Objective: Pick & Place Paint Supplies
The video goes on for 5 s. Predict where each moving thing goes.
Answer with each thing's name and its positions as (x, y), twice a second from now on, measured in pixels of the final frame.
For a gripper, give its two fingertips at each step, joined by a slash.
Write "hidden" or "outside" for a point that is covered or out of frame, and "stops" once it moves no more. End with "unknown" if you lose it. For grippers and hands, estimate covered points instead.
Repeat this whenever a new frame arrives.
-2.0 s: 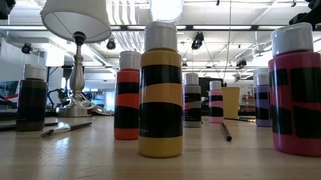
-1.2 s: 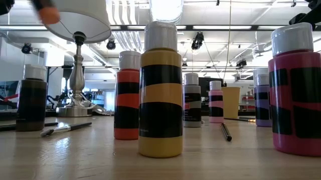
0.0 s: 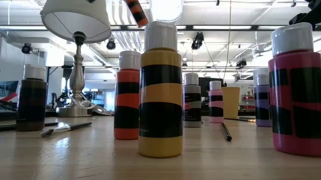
orange paint bottle: (135, 9) (147, 47) hidden hidden hidden hidden hidden hidden hidden hidden hidden
robot's left gripper: outside (143, 34)/(147, 32) (143, 57)/(147, 56) (144, 75)/(148, 75) (143, 85)/(147, 85) (143, 91)/(147, 91) (141, 90)/(148, 90) (141, 79)/(148, 79) (140, 53)/(146, 50) (123, 31)/(128, 26) (97, 29)/(100, 25)

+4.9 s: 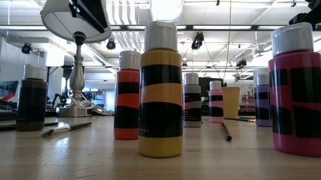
robot's left gripper: (102, 30)/(104, 26) (78, 31)/(78, 27) (53, 37)/(49, 32) (30, 30)/(21, 22) (25, 28)/(14, 19) (25, 29)/(16, 20) (9, 56)/(1, 53) (8, 61)/(0, 60) (16, 59)/(9, 58) (28, 56)/(24, 55) (36, 65)/(38, 64)

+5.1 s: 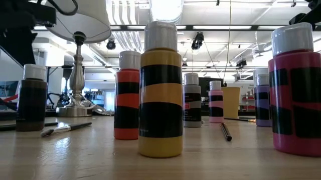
robot's left gripper: (34, 69)/(37, 70) (37, 70)/(39, 69) (38, 69)/(40, 70) (40, 59)/(41, 58) (38, 66)/(40, 65) (35, 77)/(38, 77) (36, 81)/(38, 81) (37, 81)/(39, 81) (41, 79)/(42, 79) (60, 63)/(62, 62) (109, 27)/(112, 24)

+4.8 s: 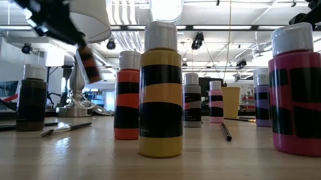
reddish-brown paint bottle: (88, 60) (135, 42) hidden hidden hidden hidden hidden hidden hidden hidden hidden
robot's left gripper: (86, 43)/(88, 40) (132, 21)/(135, 17) (146, 38)/(149, 35) (157, 56)/(161, 55) (151, 68)/(156, 67) (149, 72)/(153, 72) (151, 80)/(156, 80) (152, 85)/(157, 85) stops

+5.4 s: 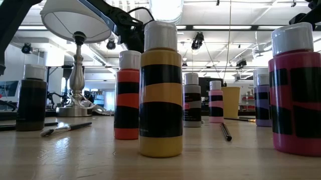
robot's left gripper: (153, 86)/(158, 87) (153, 83)/(160, 84) (155, 68)/(160, 68) (159, 42)/(163, 43) (140, 35)/(144, 37) (114, 18)/(113, 15) outside (64, 23)/(54, 18) (79, 50)/(77, 48) stops
robot's right gripper: (298, 27)/(281, 38) (298, 27)/(281, 38) (298, 27)/(281, 38) (298, 27)/(281, 38) (298, 27)/(281, 38) (294, 22)/(278, 34) outside/(264, 8) outside/(259, 11) outside/(250, 19) (252, 4)/(240, 23) (244, 26)/(235, 40)

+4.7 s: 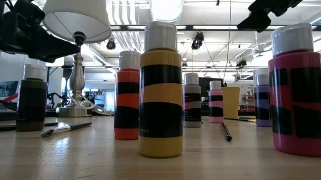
light pink paint bottle: (216, 102) (216, 102) (216, 102) (216, 102) (216, 102) (216, 102) (216, 102) (213, 96) (195, 61) (180, 33) hidden
robot's right gripper: (248, 11)/(237, 28) (242, 42)/(234, 54) (228, 65)/(225, 72) (216, 83)/(215, 87) (211, 86)/(210, 89) (210, 86)/(210, 88) (211, 87)/(211, 88) (209, 84)/(209, 86) (191, 45)/(191, 48) (180, 21)/(181, 25) (165, 55)/(168, 57)

